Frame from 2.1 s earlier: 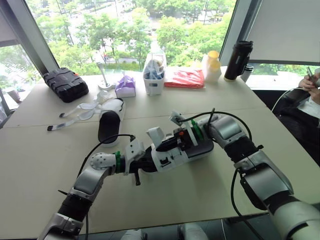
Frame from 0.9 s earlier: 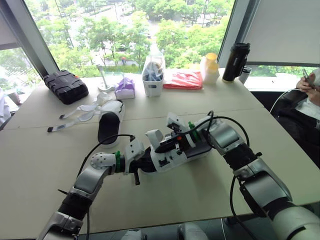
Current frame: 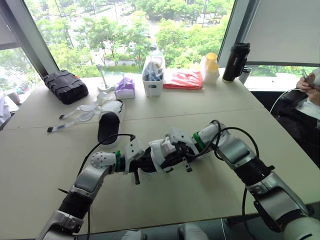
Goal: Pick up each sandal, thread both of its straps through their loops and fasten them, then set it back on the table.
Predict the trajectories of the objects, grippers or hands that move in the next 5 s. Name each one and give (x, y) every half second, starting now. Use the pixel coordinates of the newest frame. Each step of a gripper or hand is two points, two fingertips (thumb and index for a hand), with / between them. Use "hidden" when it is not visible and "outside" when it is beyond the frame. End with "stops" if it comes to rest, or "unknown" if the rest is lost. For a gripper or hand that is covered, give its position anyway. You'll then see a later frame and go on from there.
white sandal with black insole: (174, 152) (174, 152) (174, 152) (174, 152) (174, 152) (174, 151) (175, 152) (182, 157) (186, 155) (183, 155) (182, 155)
left gripper: (157, 161)/(156, 166) (157, 161)/(156, 166) (157, 161)/(156, 166) (157, 161)/(156, 166) (157, 161)/(156, 166) (157, 161)/(156, 166) (158, 161)/(157, 166) (161, 163)/(159, 167) (163, 161)/(162, 166) (162, 161)/(161, 166) (161, 162)/(159, 166)
right gripper: (161, 165)/(162, 167) (168, 154)/(171, 180) (174, 161)/(174, 182) (169, 162)/(166, 183) (168, 165)/(166, 182) (165, 169)/(164, 172) (175, 200)/(177, 203) (182, 205)/(182, 208) (166, 152)/(167, 155) (165, 139)/(165, 151) (164, 130)/(159, 142)
hand on the left: (304, 78)/(307, 84) (303, 78)/(307, 84) (304, 78)/(307, 84) (302, 78)/(306, 84) (304, 78)/(308, 84) (304, 77)/(308, 83) (307, 77)/(311, 83) (310, 77)/(313, 83) (315, 80)/(318, 86) (311, 79)/(314, 85) (307, 78)/(311, 84)
hand on the right: (314, 87)/(307, 90) (313, 87)/(306, 90) (313, 87)/(307, 90) (312, 86)/(306, 89) (314, 86)/(307, 89) (314, 86)/(307, 89) (317, 86)/(310, 90) (318, 88)/(313, 91) outside (319, 89)/(314, 92) (317, 88)/(311, 91)

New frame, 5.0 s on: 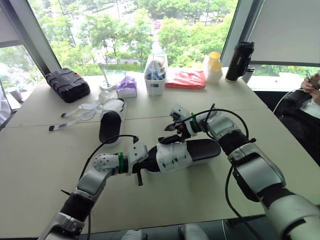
white sandal with black insole: (182, 155) (181, 155) (179, 155) (179, 155) (177, 155) (175, 155) (176, 155) (177, 154) (175, 155) (175, 149) (184, 121)
white sandal with black insole: (111, 121) (110, 122) (109, 122) (108, 122) (107, 123) (106, 125) (106, 123) (106, 121) stops
left gripper: (161, 162)/(159, 166) (160, 162)/(159, 167) (159, 162)/(158, 167) (159, 162)/(158, 167) (157, 163)/(156, 167) (156, 164)/(155, 168) (143, 160)/(142, 164) (131, 157)/(129, 159) (127, 154)/(125, 156) (128, 152)/(126, 155) (129, 152)/(128, 154)
right gripper: (164, 130)/(159, 142) (161, 138)/(159, 144) (156, 135)/(156, 138) (156, 130)/(156, 135) (157, 128)/(155, 137) (158, 125)/(154, 139) (167, 130)/(166, 147) (177, 135)/(179, 155) (159, 138)/(165, 151) (156, 137)/(159, 143) (174, 103)/(174, 109)
hand on the left: (307, 78)/(311, 84) (306, 77)/(309, 83) (304, 76)/(308, 83) (304, 76)/(308, 82) (301, 76)/(305, 82) (298, 76)/(302, 82) (301, 74)/(304, 81) (303, 72)/(306, 79) (302, 71)/(306, 79) stops
hand on the right: (317, 88)/(311, 91) (315, 87)/(309, 91) (314, 87)/(308, 90) (314, 87)/(307, 90) (311, 87)/(304, 89) (309, 86)/(302, 89) (311, 85)/(303, 87) (313, 83)/(305, 85) (312, 82)/(304, 85) stops

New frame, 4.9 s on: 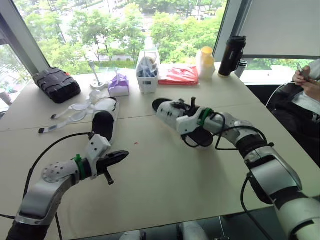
white sandal with black insole: (182, 121) (194, 119) (200, 118) (200, 119) (202, 119) (202, 119) (202, 119) (204, 119) stops
white sandal with black insole: (104, 121) (104, 121) (104, 121) (104, 121) (107, 120) (107, 120) (107, 120) (121, 133) (135, 145) (144, 153) (146, 153)
left gripper: (129, 152)/(127, 155) (131, 152)/(129, 154) (121, 139)/(121, 144) (103, 119)/(106, 128) (90, 101)/(102, 112) (102, 99)/(110, 107) (110, 100)/(111, 106) (128, 117)/(127, 121) (145, 133)/(143, 137) (156, 142)/(152, 147) (158, 141)/(153, 148)
right gripper: (170, 104)/(170, 109) (186, 99)/(186, 105) (187, 100)/(186, 111) (179, 106)/(175, 124) (171, 115)/(165, 135) (166, 119)/(160, 140) (171, 119)/(163, 139) (175, 117)/(167, 136) (178, 115)/(171, 134) (180, 115)/(172, 134) (180, 116)/(171, 136)
hand on the left: (300, 71)/(303, 78) (300, 70)/(304, 77) (301, 70)/(304, 78) (301, 71)/(304, 78) (305, 72)/(308, 79) (306, 73)/(309, 80) (305, 73)/(308, 80) (306, 73)/(310, 80) stops
hand on the right: (310, 80)/(302, 83) (311, 80)/(303, 83) (311, 80)/(303, 83) (311, 81)/(303, 84) (314, 83)/(307, 86) (315, 83)/(309, 86) (314, 84)/(307, 87) (316, 84)/(309, 87) stops

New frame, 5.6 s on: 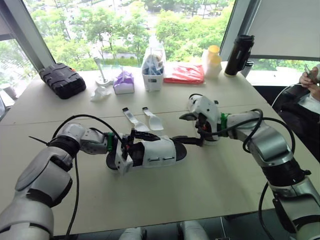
white sandal with black insole: (204, 119) (202, 119) (201, 119) (199, 119) (199, 119) (199, 119) (199, 119) stops
white sandal with black insole: (147, 152) (145, 153) (144, 154) (143, 154) (142, 154) (142, 154) (142, 155) (141, 156) stops
left gripper: (161, 139)/(154, 149) (145, 137)/(144, 147) (131, 133)/(136, 142) (121, 129)/(129, 138) (133, 131)/(131, 135) (137, 118)/(134, 123) (139, 125)/(137, 130) (141, 139)/(139, 143) (143, 153)/(141, 157) (145, 167)/(143, 170) (138, 173)/(138, 180)
right gripper: (179, 118)/(170, 139) (177, 126)/(170, 142) (174, 138)/(172, 147) (170, 148)/(172, 152) (166, 152)/(168, 156) stops
hand on the left: (306, 72)/(310, 79) (303, 72)/(306, 79) (300, 72)/(303, 79) (297, 72)/(301, 80) (296, 73)/(300, 80) (296, 74)/(300, 81) (296, 74)/(300, 81) (295, 74)/(299, 81) stops
hand on the right: (317, 83)/(310, 86) (313, 82)/(306, 85) (310, 82)/(303, 85) (307, 82)/(300, 85) (306, 82)/(299, 85) (306, 83)/(299, 86) (306, 83)/(299, 87) (305, 83)/(298, 87) stops

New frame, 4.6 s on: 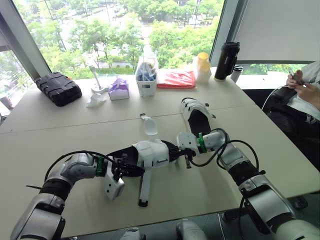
left gripper: (146, 170)/(143, 173) (136, 175)/(136, 183) (135, 180)/(135, 188) (148, 187)/(145, 189) (158, 192)/(155, 195) (158, 184)/(157, 186) (150, 150)/(149, 152) (149, 153)/(147, 155) (150, 150)/(148, 151) (150, 145)/(148, 146) (152, 148)/(150, 150)

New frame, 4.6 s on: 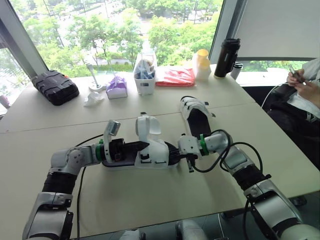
left gripper: (150, 143)/(148, 145) (152, 149)/(150, 151) (152, 146)/(150, 148) (151, 148)/(149, 149) (152, 149)/(151, 151) (153, 150)/(152, 152) (151, 151)/(151, 153) (150, 154)/(150, 155) (151, 161)/(150, 163) (145, 156)/(148, 173) (139, 159)/(145, 183)

